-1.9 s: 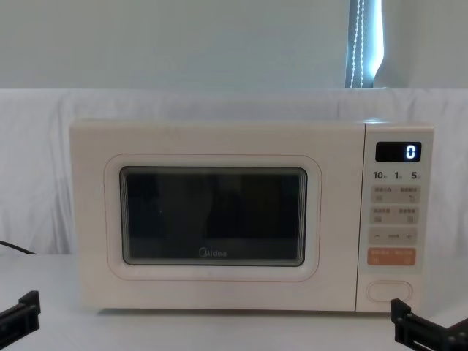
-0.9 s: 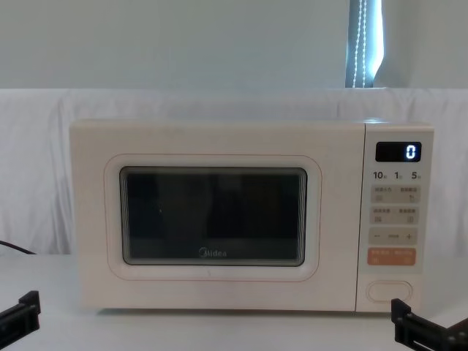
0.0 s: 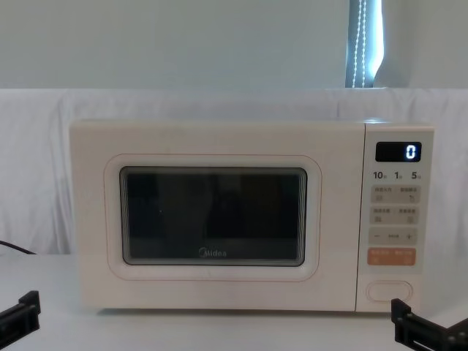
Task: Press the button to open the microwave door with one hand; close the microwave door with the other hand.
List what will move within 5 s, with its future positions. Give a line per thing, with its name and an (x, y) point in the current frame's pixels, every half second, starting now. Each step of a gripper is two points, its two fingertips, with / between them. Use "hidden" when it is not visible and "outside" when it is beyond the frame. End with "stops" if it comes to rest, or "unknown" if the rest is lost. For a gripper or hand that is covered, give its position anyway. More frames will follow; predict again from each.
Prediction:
right gripper: (396, 306)/(467, 291) (400, 305)/(467, 292) (417, 302)/(456, 295) (435, 300)/(446, 299) (436, 295)/(444, 295) (420, 288)/(428, 287) (406, 285)/(413, 284) (396, 292)/(403, 290) (393, 293)/(400, 292) (393, 292)/(400, 291) (391, 288)/(398, 288)

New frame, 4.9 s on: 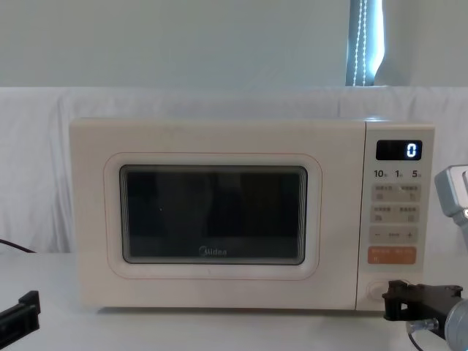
microwave door with window: (217, 216) (217, 216) (217, 216) (217, 216) (217, 216) (217, 217) (212, 228) (188, 244) (151, 243) (115, 243) (107, 243)
right gripper: (392, 288)/(399, 287) (390, 289)/(396, 289) (387, 291)/(394, 290) (385, 292)/(392, 291) (384, 292)/(391, 291) (383, 292)/(390, 291) (382, 291)/(389, 291) (389, 290)/(396, 289) (404, 287)/(413, 286) (420, 284)/(430, 282) (449, 288)/(459, 284)

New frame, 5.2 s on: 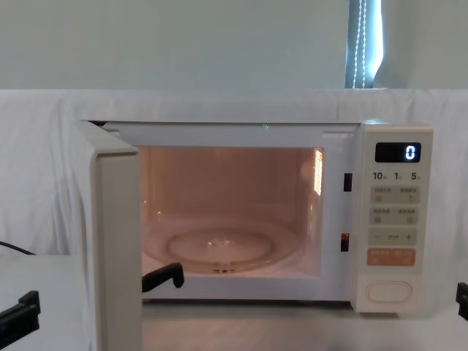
left gripper: (34, 300)/(0, 292) (34, 300)/(0, 292) (34, 300)/(0, 292) (34, 300)/(0, 292) (34, 300)/(0, 292) (34, 300)/(0, 292) (34, 300)/(0, 292) (25, 300)/(0, 293) (17, 299)/(0, 294) (10, 299)/(0, 295) outside
right gripper: (461, 291)/(467, 284) (447, 292)/(467, 284) stops

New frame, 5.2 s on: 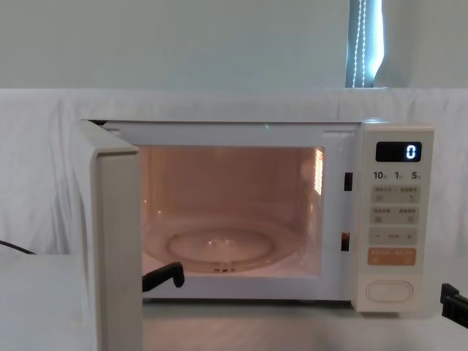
microwave door with window: (107, 243) (107, 243) (107, 243) (107, 243) (115, 242) (154, 240) (193, 238) (217, 235) (221, 232) (223, 227) (222, 222)
left gripper: outside outside outside (23, 166)/(19, 164) (83, 162)/(80, 159) (130, 158)/(127, 155) (178, 154)/(175, 152) (209, 152)/(205, 149) (214, 153)/(210, 150) (218, 154)/(214, 151) (224, 154)/(218, 151)

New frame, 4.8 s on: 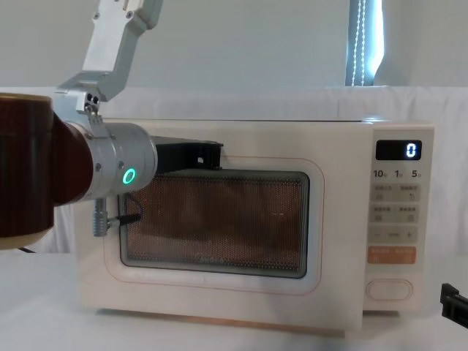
microwave door with window: (222, 223) (221, 220) (220, 218) stops
left gripper: (220, 154)/(215, 151) (229, 155)/(224, 152) (235, 153)/(230, 150) (237, 155)/(232, 152) (239, 153)/(234, 151) (240, 152)/(235, 150) (241, 152)/(236, 149) (226, 142)/(221, 140) (200, 138)/(190, 135) (148, 168)/(112, 159) (108, 219)/(47, 204)

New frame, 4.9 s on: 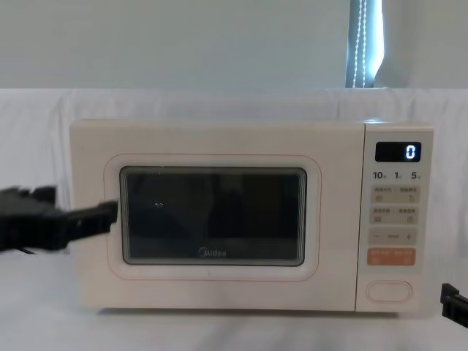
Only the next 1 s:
left gripper: (114, 211)/(51, 196) (85, 250)/(28, 237) (56, 288)/(5, 277)

